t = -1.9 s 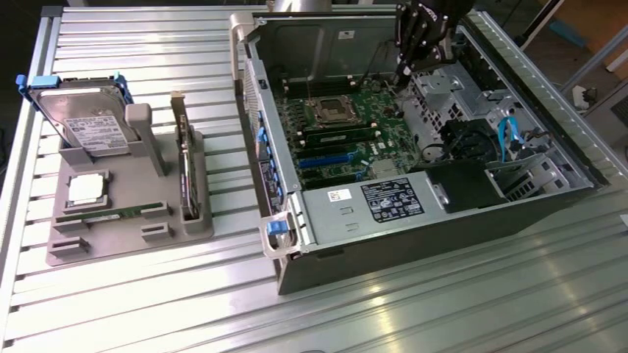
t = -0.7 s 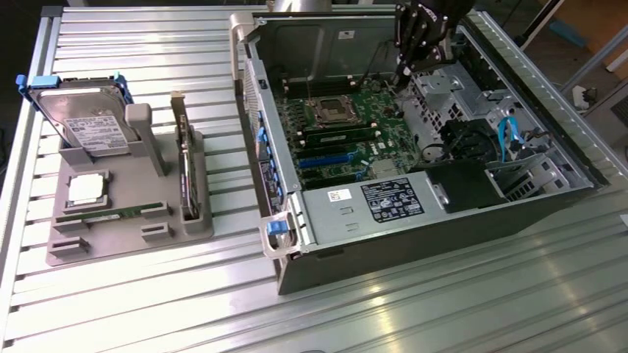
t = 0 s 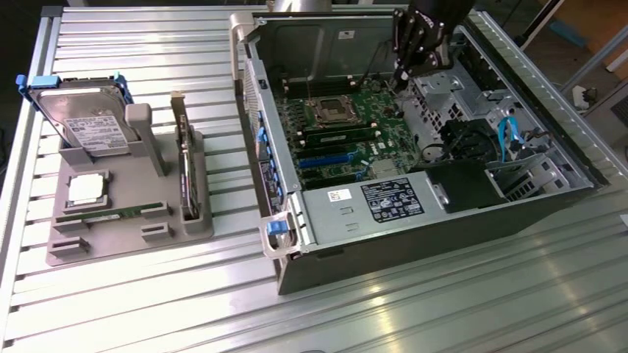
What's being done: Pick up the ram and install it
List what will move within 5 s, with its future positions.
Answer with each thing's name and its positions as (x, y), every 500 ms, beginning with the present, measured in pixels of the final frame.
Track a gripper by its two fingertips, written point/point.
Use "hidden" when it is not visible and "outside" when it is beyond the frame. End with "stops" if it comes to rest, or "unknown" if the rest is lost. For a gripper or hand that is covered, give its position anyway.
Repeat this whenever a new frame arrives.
gripper: (399, 82)/(399, 82) (396, 86)/(397, 86) (394, 90)/(394, 91) (392, 95)/(392, 96) (389, 100)/(390, 100) (388, 104)/(388, 105) (386, 108)/(386, 108) (384, 112)/(384, 113) (382, 116)/(382, 116) stops

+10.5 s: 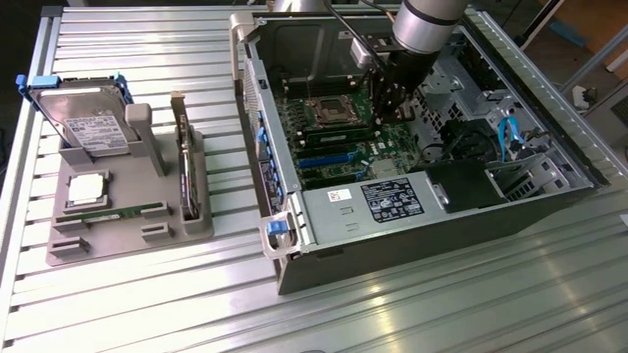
gripper: (375, 123)/(375, 123) (375, 123)/(375, 123) (375, 123)/(375, 124) (375, 124)/(375, 124) (375, 123)/(375, 123) (376, 121)/(376, 121) (378, 118)/(378, 118) (379, 116)/(379, 116) (376, 116)/(376, 116) (367, 117)/(367, 118) (345, 120)/(345, 120)

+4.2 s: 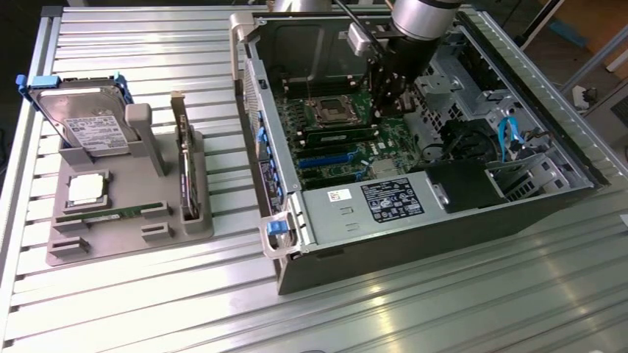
gripper: (373, 117)/(373, 117) (363, 118)/(363, 118) (329, 122)/(329, 123) (318, 124)/(319, 124) (317, 125)/(318, 125) stops

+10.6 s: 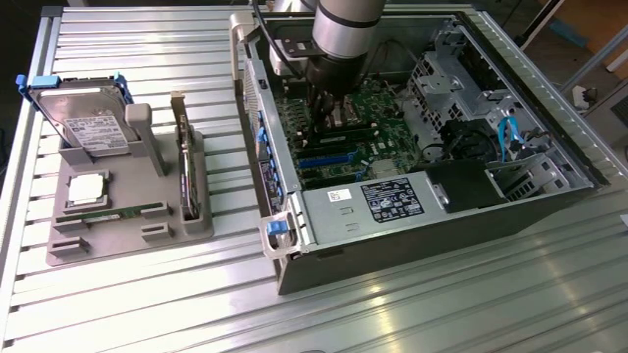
gripper: (316, 132)/(316, 132) (316, 129)/(316, 130) (317, 127)/(317, 127) (318, 123)/(318, 124) (319, 119)/(319, 120) (320, 116)/(320, 116) (321, 113)/(321, 113) (321, 110)/(321, 110) (323, 110)/(324, 110) (330, 109)/(330, 110) (336, 109)/(336, 109)

